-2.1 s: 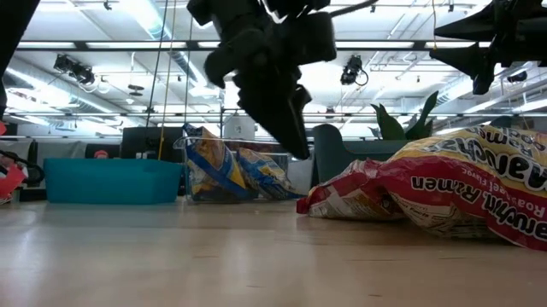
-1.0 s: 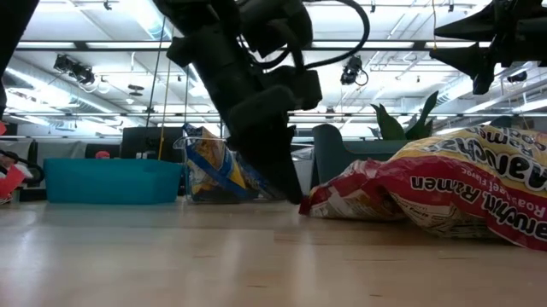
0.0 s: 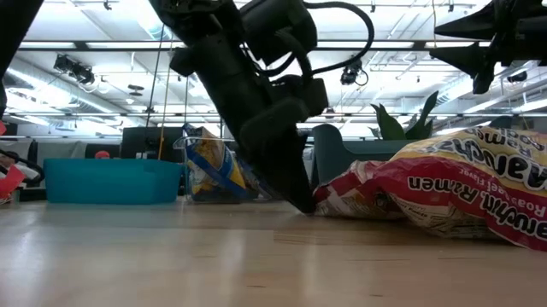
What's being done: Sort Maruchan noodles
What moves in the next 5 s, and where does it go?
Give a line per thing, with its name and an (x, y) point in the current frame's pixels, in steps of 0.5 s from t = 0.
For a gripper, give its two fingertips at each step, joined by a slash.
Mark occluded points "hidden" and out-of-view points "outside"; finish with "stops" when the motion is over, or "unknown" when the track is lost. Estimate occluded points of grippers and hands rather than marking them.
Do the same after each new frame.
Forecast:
red ramen packet: (368, 190) (368, 178) (368, 167) (376, 125) (382, 87) (365, 142) (366, 148) (366, 148) (368, 155) hidden hidden
red and yellow roast beef ramen packet: (476, 186) (473, 187) (470, 187) (466, 188) stops
robot's left gripper: (304, 209)/(314, 211) (315, 212)/(320, 215) (334, 176)/(334, 176) (367, 87)/(367, 87) (369, 66)/(369, 66) (352, 119)/(353, 118) (341, 106)/(345, 105) (354, 91)/(360, 87) (351, 129)/(357, 127) (349, 139)/(352, 140) (357, 77)/(353, 67)

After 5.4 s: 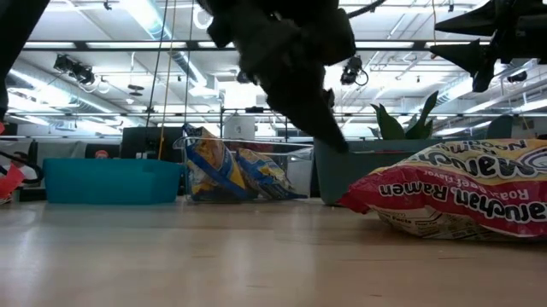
red and yellow roast beef ramen packet: (463, 188) (463, 188) (463, 188) (463, 188) (467, 189) (469, 189) (466, 183) (457, 141) (428, 87) (392, 108) (405, 153)
robot's left gripper: (347, 149)/(344, 144) (334, 167)/(329, 164) (316, 191)/(324, 185) (329, 195)/(353, 196) (348, 193)/(370, 196) (357, 189)/(372, 190) (366, 186)/(367, 186) (371, 83)/(371, 83) (400, 25)/(401, 24) (382, 64)/(382, 64) (385, 123)/(386, 123)

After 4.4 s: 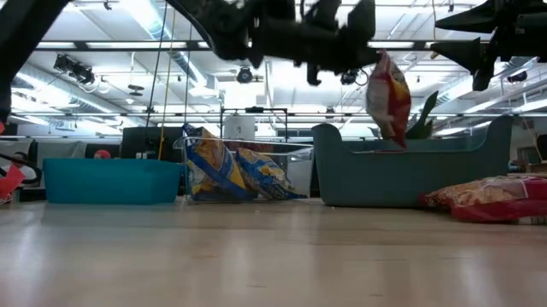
red and yellow roast beef ramen packet: (389, 99) (402, 144) (391, 151) (374, 149) (366, 145) (366, 146) (364, 155) (364, 155) (364, 157) (361, 157) (358, 156)
robot's left gripper: (383, 55)/(384, 55) (391, 113)/(392, 113) (345, 125)/(345, 125) (323, 128)/(323, 129) (337, 97)/(342, 101) (362, 126)/(367, 128) (350, 127)/(355, 129) (361, 125)/(366, 125) (350, 146)/(356, 148) (336, 156)/(342, 157) (362, 118)/(368, 117)

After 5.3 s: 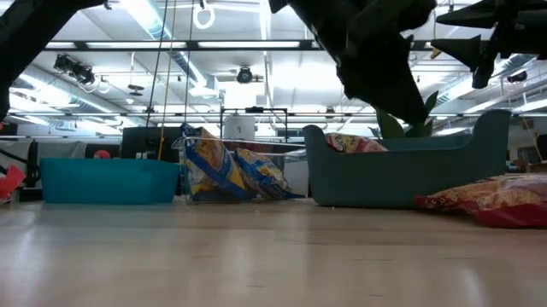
red ramen packet: (501, 201) (501, 201) (501, 201) (503, 201) (504, 201) (504, 200) (504, 189) (492, 147) (441, 77) (427, 107) (413, 137)
robot's left gripper: (416, 122)/(421, 118) (441, 151)/(465, 144) (444, 194)/(494, 190) (473, 214)/(532, 210) (482, 222)/(537, 221) (494, 221)/(512, 222) (512, 194)/(517, 194) (482, 99)/(484, 98) (423, 36)/(424, 36) (409, 82)/(411, 82) (384, 139)/(385, 139)

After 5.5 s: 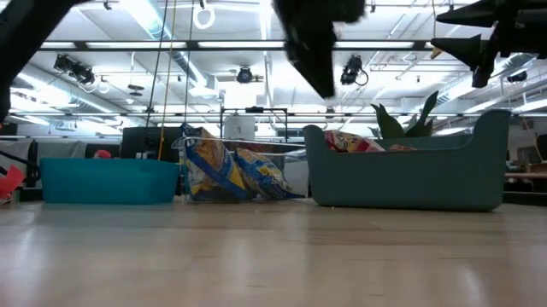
pink ramen packet: hidden hidden hidden hidden hidden hidden hidden (11, 133) (56, 116) (102, 100) (105, 124)
robot's left gripper: (330, 99)/(335, 99) (189, 91)/(174, 78) (41, 83)/(13, 79) outside (3, 126)/outside outside outside (25, 129)/(24, 129) (117, 66)/(117, 66) (125, 68)/(126, 68) (143, 102)/(143, 102)

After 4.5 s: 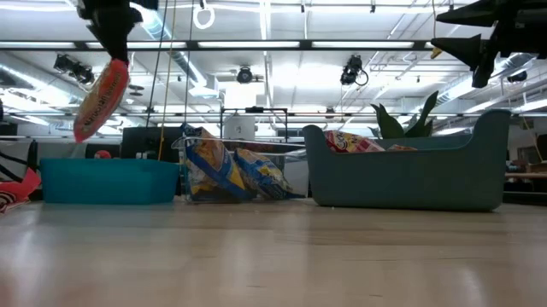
pink ramen packet: (102, 100) (105, 124) (108, 148) hidden hidden hidden hidden hidden hidden hidden hidden
pink ramen packet: (9, 193) (9, 193) (9, 193) (9, 193) (9, 193) (9, 193) (9, 193) (4, 198) (26, 160) (55, 112) (124, 69)
robot's left gripper: (125, 68)/(126, 68) (143, 102)/(143, 102) (149, 127)/(149, 127) (153, 141)/(153, 142) (135, 132)/(133, 131) (136, 97)/(135, 65) (56, 174)/(15, 159) (24, 201)/outside outside (84, 53)/(84, 53) (151, 9)/(151, 9)

